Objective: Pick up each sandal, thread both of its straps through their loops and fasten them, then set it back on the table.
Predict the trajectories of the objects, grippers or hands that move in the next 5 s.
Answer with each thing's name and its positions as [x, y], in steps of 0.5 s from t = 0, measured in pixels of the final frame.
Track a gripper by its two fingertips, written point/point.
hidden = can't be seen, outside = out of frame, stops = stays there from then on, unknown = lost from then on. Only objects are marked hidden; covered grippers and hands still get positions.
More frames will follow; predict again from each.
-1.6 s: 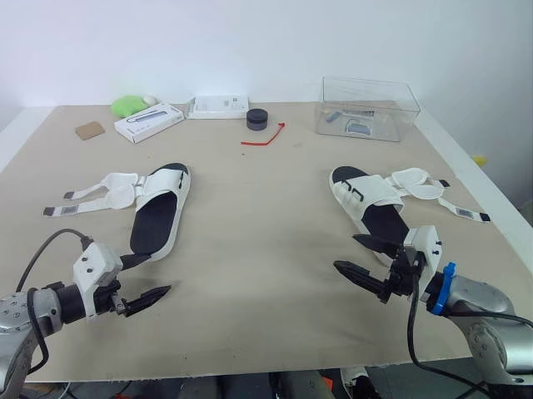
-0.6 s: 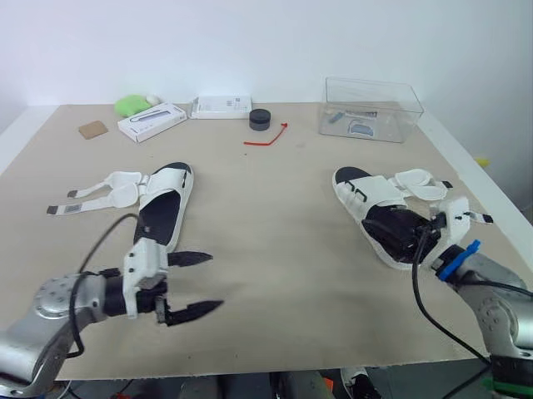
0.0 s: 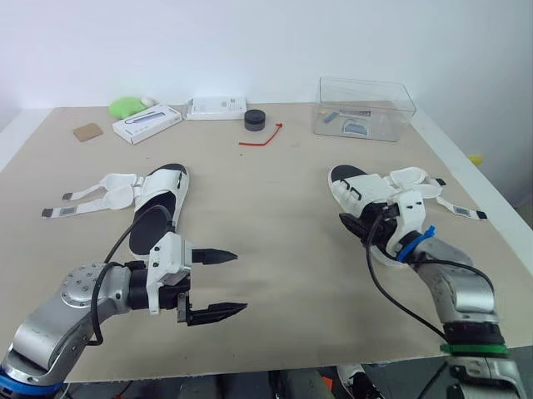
white and black sandal: [377, 209] [338, 229] [298, 249] [282, 263] stops
left gripper: [238, 257]/[247, 305] [227, 252]/[237, 299] [217, 248]/[227, 293] [214, 250]/[226, 295] [219, 255]/[227, 296] [228, 264]/[227, 275] [232, 273]/[228, 278] [231, 278]/[227, 282] stops
right gripper: [366, 204]/[339, 214] [336, 229]/[319, 245] [306, 254]/[298, 275] [294, 271]/[284, 293] [298, 262]/[290, 299] [299, 217]/[295, 238] [276, 206]/[278, 213] [269, 191]/[273, 195] [269, 173]/[272, 176] [254, 175]/[256, 178] [263, 222]/[273, 232]

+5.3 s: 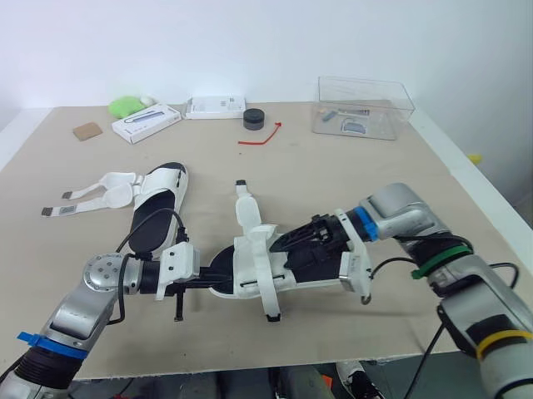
white and black sandal: [279, 263] [277, 263] [278, 263] [277, 261] [277, 259] [281, 260] [283, 260] [285, 264] [287, 269] [288, 274] [290, 278]
left gripper: [232, 278]/[228, 282] [232, 271]/[228, 276] [234, 268]/[230, 273] [234, 265]/[230, 270] [235, 266]/[231, 271] [238, 267]/[234, 272] [239, 267]/[235, 272] [240, 269]/[236, 274] stops
right gripper: [269, 249]/[283, 265] [292, 238]/[301, 291] [279, 297]/[274, 335] [272, 292]/[264, 312] [265, 250]/[266, 256] [268, 246]/[271, 248] [268, 252]/[270, 255] [270, 260]/[272, 263] [268, 266]/[271, 268] [264, 270]/[267, 272] [266, 274]/[269, 276]

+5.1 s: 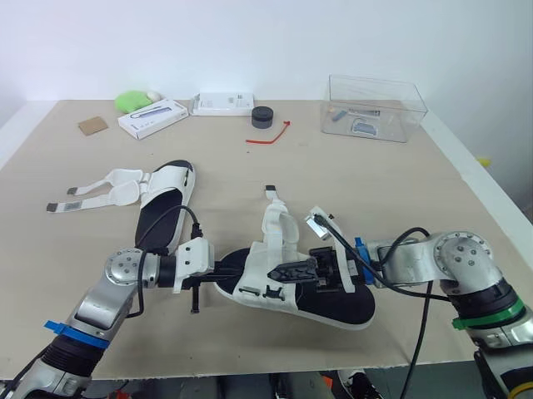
white and black sandal: [290, 278] [291, 280] [291, 282] [291, 282] [291, 282] [291, 282] [291, 281] [294, 279] [289, 272] [277, 258] [266, 244]
left gripper: [241, 273]/[236, 278] [242, 273]/[237, 278] [242, 273]/[237, 278] [242, 273]/[237, 278] [242, 273]/[237, 278] [242, 273]/[237, 278] [242, 273]/[238, 278] [243, 274]/[239, 279] [240, 269]/[236, 274] [233, 258]/[229, 263] [227, 251]/[224, 256]
right gripper: [267, 274]/[270, 277] [267, 275]/[270, 278] [265, 277]/[267, 280] [263, 276]/[265, 278] [265, 258]/[263, 262] [265, 255]/[267, 258] [267, 273]/[267, 278] [286, 286]/[280, 305] [292, 298]/[283, 327] [278, 282]/[268, 303] [266, 267]/[262, 277]

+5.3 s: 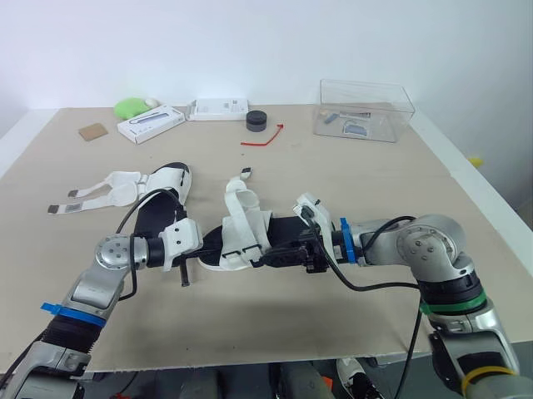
white and black sandal: [260, 235] [264, 238] [266, 242] [268, 244] stops
right gripper: [259, 258]/[259, 261] [256, 268]/[256, 271] [264, 307]/[264, 309] [264, 334]/[264, 337] [264, 284]/[268, 320] [262, 270]/[278, 308] [253, 283]/[271, 305] [252, 266]/[262, 280] [256, 240]/[259, 244] [259, 218]/[258, 216] [261, 216]/[260, 214]

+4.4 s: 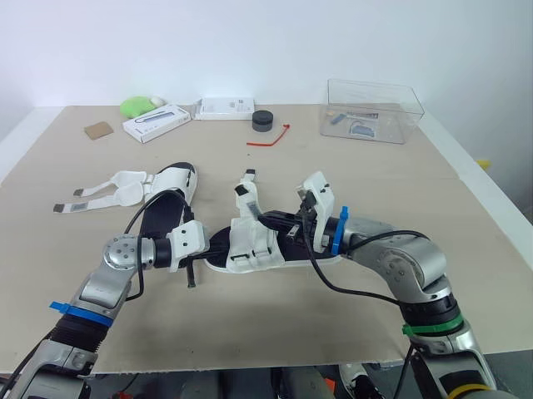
right gripper: [259, 219]/[257, 216] [261, 217]/[259, 214] [263, 215]/[261, 212] [265, 213]/[263, 210] [244, 172]/[238, 167] [230, 194]/[225, 191] [214, 180]/[209, 176] [213, 167]/[209, 164] [215, 177]/[213, 175] [222, 202]/[219, 195] [251, 225]/[242, 199]

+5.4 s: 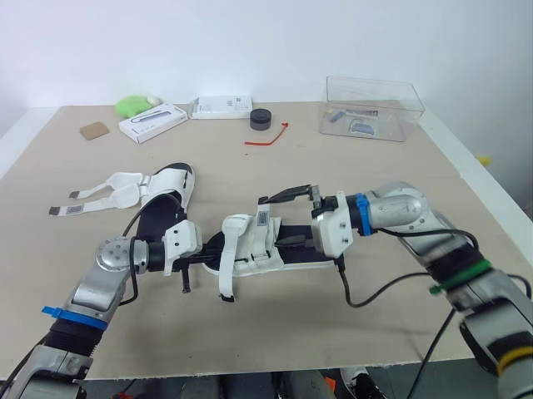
right gripper: [274, 244]/[261, 202] [256, 268]/[240, 277] [237, 284]/[223, 304] [226, 286]/[224, 290] [235, 258]/[236, 261] [239, 242]/[241, 244] [237, 241]/[240, 244] [239, 243]/[241, 245] [242, 247]/[244, 249] [244, 250]/[245, 253] [244, 254]/[246, 257]

